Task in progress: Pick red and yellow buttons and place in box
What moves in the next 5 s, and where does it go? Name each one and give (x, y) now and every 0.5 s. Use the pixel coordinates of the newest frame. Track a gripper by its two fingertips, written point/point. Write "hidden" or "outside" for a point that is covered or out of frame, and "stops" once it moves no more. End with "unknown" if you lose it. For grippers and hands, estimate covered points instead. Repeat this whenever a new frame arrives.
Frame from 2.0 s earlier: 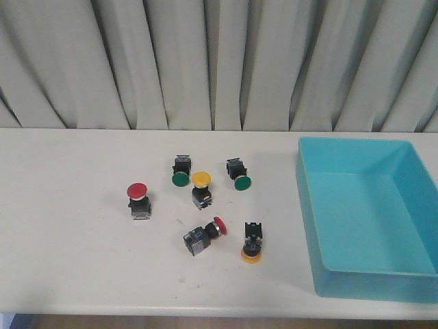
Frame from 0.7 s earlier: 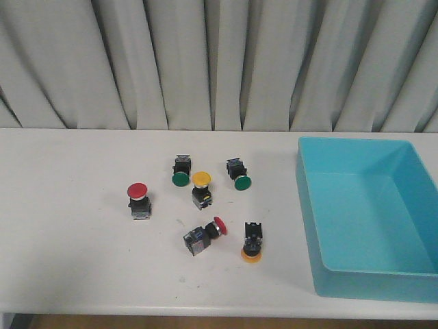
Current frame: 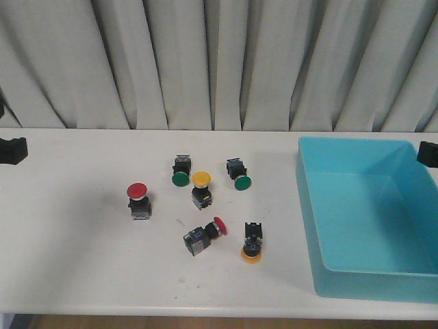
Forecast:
red mushroom push button: (139, 202) (139, 202) (139, 202) (139, 202) (139, 202) (139, 200) (158, 185) (203, 157) (245, 174) (251, 173) (252, 173)
robot's left gripper: outside (5, 107)/(35, 112) (69, 109)/(100, 113) (121, 159)/(146, 162) (125, 188)/(148, 192) (134, 195)/(150, 197) (135, 158)/(151, 161) (191, 134)/(206, 132) (240, 160)/(256, 161) (252, 160)/(268, 161) (252, 158)/(267, 163)
robot's right gripper: outside (426, 113)/outside (388, 158)/(437, 155) (390, 163)/(436, 160) (389, 163)/(434, 161) (390, 163)/(433, 161) (318, 184)/(351, 158) (251, 196)/(275, 158) (250, 194)/(274, 157) (254, 183)/(267, 165) (255, 183)/(267, 166)

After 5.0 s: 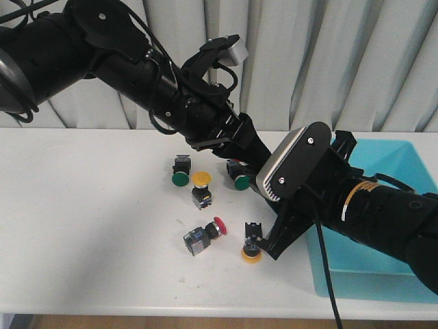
red mushroom push button: (252, 173) hidden (367, 148) (357, 184) (345, 203) (341, 211) stops
yellow mushroom push button: (201, 191) (201, 191) (201, 191) (201, 191) (201, 191) (201, 191) (201, 191) (201, 191) (201, 191) (205, 177) (212, 154)
robot's left gripper: (252, 158)/(267, 163) (224, 137)/(243, 148) (125, 86)/(146, 97) (111, 84)/(132, 94) (115, 88)/(136, 98) (153, 109)/(173, 117) (182, 148)/(203, 156) (200, 161)/(220, 169) (194, 174)/(214, 182) (199, 181)/(212, 185) (201, 162)/(215, 167)
robot's right gripper: (255, 183)/(267, 166) (293, 163)/(308, 151) (378, 161)/(396, 159) (345, 205)/(359, 205) (337, 207)/(363, 207) (364, 140)/(397, 137) (351, 121)/(388, 111) (347, 124)/(383, 113) (347, 124)/(383, 113) (345, 133)/(380, 122) (327, 156)/(357, 135)

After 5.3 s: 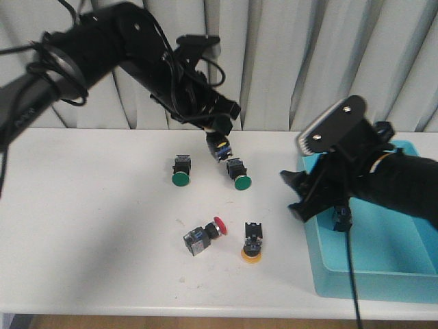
yellow mushroom push button: (216, 140) (244, 141) (272, 142) (272, 137) (272, 133) (280, 128) (337, 114) (380, 149) (379, 203) (366, 212) (363, 215)
robot's left gripper: (212, 128)/(228, 131) (251, 127)/(268, 132) (268, 126)/(287, 130) (273, 122)/(292, 125) (274, 117)/(298, 120) (242, 76)/(272, 87) (119, 5)/(152, 15) (98, 50)/(128, 63) (98, 50)/(128, 63) (97, 52)/(127, 65) (113, 55)/(113, 55)
robot's right gripper: (290, 174)/(316, 149) (258, 175)/(284, 150) (258, 172)/(285, 149) (266, 161)/(281, 150) (267, 158)/(281, 148) (267, 157)/(282, 147) (325, 133)/(341, 127) (379, 176)/(395, 174) (370, 225)/(384, 226) (354, 199)/(384, 200) (424, 77)/(433, 76)

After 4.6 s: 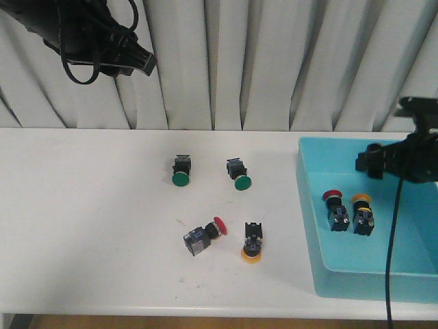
robot's left gripper: (98, 52)/(126, 64) (114, 52)/(114, 52) (110, 46)/(110, 46) (97, 49)/(97, 49) outside outside outside stops
robot's right gripper: (363, 167)/(394, 168) outside outside (437, 62)/(437, 62) (437, 62)/(437, 62) (437, 62)/(437, 62) (437, 62)/(437, 62) (437, 62)/(437, 62) outside outside outside

